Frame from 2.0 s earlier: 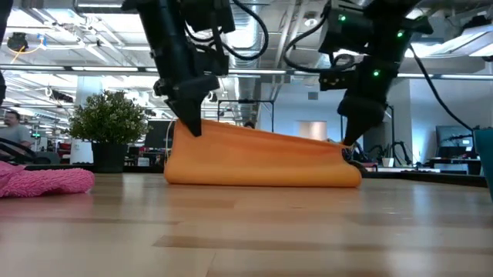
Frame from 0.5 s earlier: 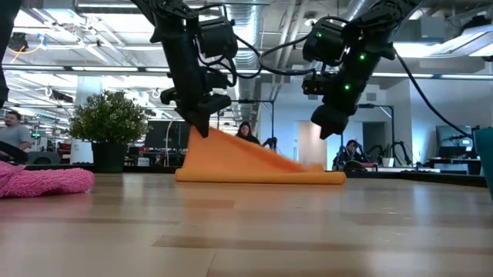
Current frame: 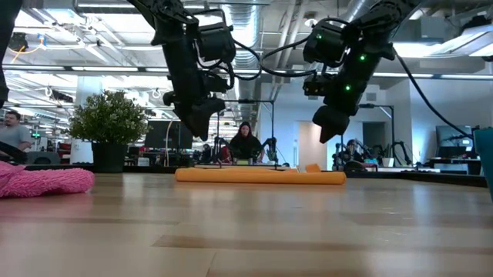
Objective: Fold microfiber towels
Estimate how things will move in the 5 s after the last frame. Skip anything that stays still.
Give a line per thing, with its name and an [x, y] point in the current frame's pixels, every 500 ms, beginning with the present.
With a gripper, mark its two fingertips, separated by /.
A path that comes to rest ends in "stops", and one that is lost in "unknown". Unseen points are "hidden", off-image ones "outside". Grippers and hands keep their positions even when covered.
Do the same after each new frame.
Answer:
orange microfiber towel: [260, 175] [260, 175] [260, 175] [260, 175] [262, 167] [280, 167] [303, 167] [311, 169] [314, 172] stops
robot's left gripper: [197, 136]/[204, 140] [192, 159]/[188, 164] [182, 171]/[179, 179] [181, 176]/[181, 177] [224, 142]/[224, 142] [267, 140]/[267, 140] [304, 137]/[304, 137] [326, 140]/[326, 140] [329, 138]/[329, 141] [331, 131]/[332, 138] [291, 105]/[290, 107]
robot's right gripper: [321, 143]/[326, 133] [331, 139]/[332, 130] [331, 137]/[332, 127] [336, 134]/[337, 124] [343, 106]/[346, 101] [345, 105]/[348, 100] [353, 101]/[355, 97] [357, 89]/[360, 87] [358, 89]/[361, 86] [368, 95]/[367, 90] [378, 132]/[361, 125]

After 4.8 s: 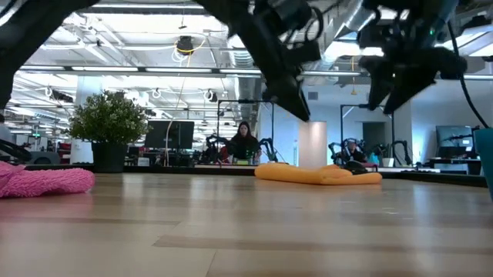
orange microfiber towel: [317, 174] [317, 174] [317, 174] [318, 174] [337, 169] [384, 155] [432, 140] [465, 128] [485, 121] [488, 123] [490, 124]
robot's left gripper: [311, 116]/[310, 121] [277, 83]/[275, 84] [265, 63]/[263, 64] [259, 66]/[256, 67] [249, 69]/[245, 69] [243, 62]/[238, 61] [234, 54]/[228, 53] [231, 47]/[226, 47] [233, 41]/[227, 40] [237, 37]/[231, 36] [232, 39]/[227, 38]
robot's right gripper: [385, 113]/[370, 109] [357, 157]/[340, 148] [350, 183]/[335, 172] [353, 190]/[343, 182] [362, 183]/[361, 183] [396, 144]/[396, 144] [477, 99]/[477, 99] outside outside outside outside

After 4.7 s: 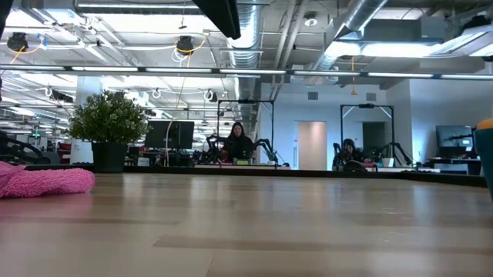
pink microfiber towel: [35, 181] [35, 181] [35, 181] [35, 181] [35, 181] [36, 181] [39, 180] [58, 173] [144, 138] [190, 123] [213, 105]
robot's left gripper: [237, 37]/[231, 36] [225, 43]/[219, 41] [179, 57]/[172, 54] [109, 121]/[103, 121] [57, 169]/[50, 176] [49, 171]/[41, 178] [48, 178]/[39, 184] [81, 158]/[81, 158] [163, 60]/[163, 60] [199, 25]/[199, 25] [221, 12]/[221, 12]
robot's right gripper: outside outside outside outside outside/[470, 33] outside/[455, 39] outside/[455, 39] [446, 23]/[419, 48] [328, 27]/[317, 37] [258, 30]/[262, 35] [246, 12]/[254, 17]

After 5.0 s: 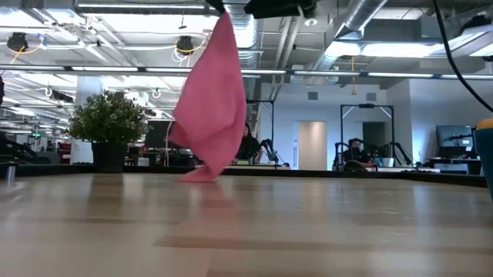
pink microfiber towel: [213, 105] [223, 103] [233, 101] [243, 101] [249, 101] [244, 86] [242, 78] [243, 81] [248, 89] [270, 114] [281, 120]
robot's left gripper: [221, 12]/[221, 12] [236, 1]/[236, 1] outside [236, 0]/[236, 0] outside outside outside outside [189, 16]/[189, 16] [211, 55]/[211, 55] [215, 71]/[215, 71]
robot's right gripper: [246, 12]/[254, 17] [235, 11]/[249, 14] [229, 20]/[248, 20] [234, 34]/[253, 31] [246, 53]/[263, 43] [245, 80]/[258, 71] [251, 96]/[258, 90] [267, 69]/[268, 69] [298, 45]/[298, 45] [308, 69]/[308, 69] [314, 89]/[314, 88]

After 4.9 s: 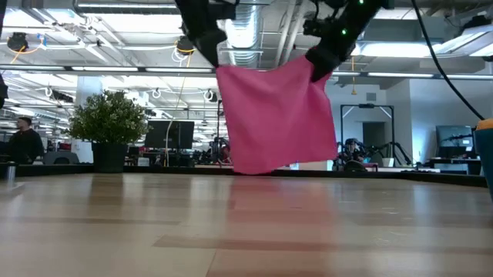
pink microfiber towel: [280, 117] [286, 132] [292, 147] [299, 160] [301, 161] [294, 171] [290, 178] [290, 178] [282, 178] stops
robot's left gripper: [218, 63]/[218, 63] [191, 105]/[191, 105] [171, 130]/[171, 130] [193, 138]/[193, 138] [206, 141]/[206, 141] [209, 139]/[210, 139] [211, 136]/[216, 137] [215, 134]/[218, 136] [215, 134]/[218, 136] [214, 134]/[218, 136] [205, 145]/[205, 146]
robot's right gripper: [312, 79]/[312, 79] [334, 120]/[334, 120] [367, 147]/[367, 147] [365, 161]/[365, 161] [360, 162]/[361, 162] [354, 160]/[356, 158] [357, 163]/[357, 159] [357, 163]/[349, 157] [352, 184]/[344, 177] [338, 174]/[332, 167] [339, 176]/[332, 171]

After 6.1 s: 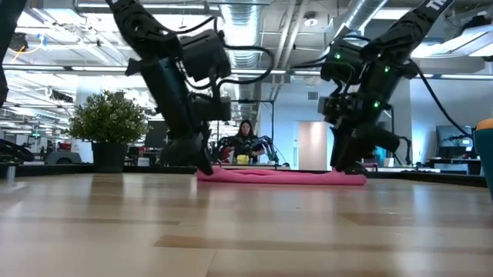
pink microfiber towel: [280, 177] [295, 174] [310, 171] [320, 169] [330, 168] [333, 178] [333, 178] [333, 178] [333, 177] [354, 174] [375, 172]
robot's left gripper: [210, 173]/[209, 174] [246, 147]/[246, 147] [306, 139]/[306, 139] [330, 126]/[330, 126] [332, 126]/[333, 128] [328, 118]/[330, 123] [301, 100]/[300, 102] [287, 92]/[286, 94] [286, 93]/[284, 94] stops
robot's right gripper: [338, 173]/[331, 167] [345, 137]/[343, 133] [369, 122]/[366, 120] [377, 116]/[373, 114] [377, 116]/[374, 115] [382, 125]/[375, 124] [367, 162]/[358, 156] [359, 181]/[351, 173] [356, 179]/[355, 178] [372, 155]/[372, 155] [400, 151]/[400, 151]

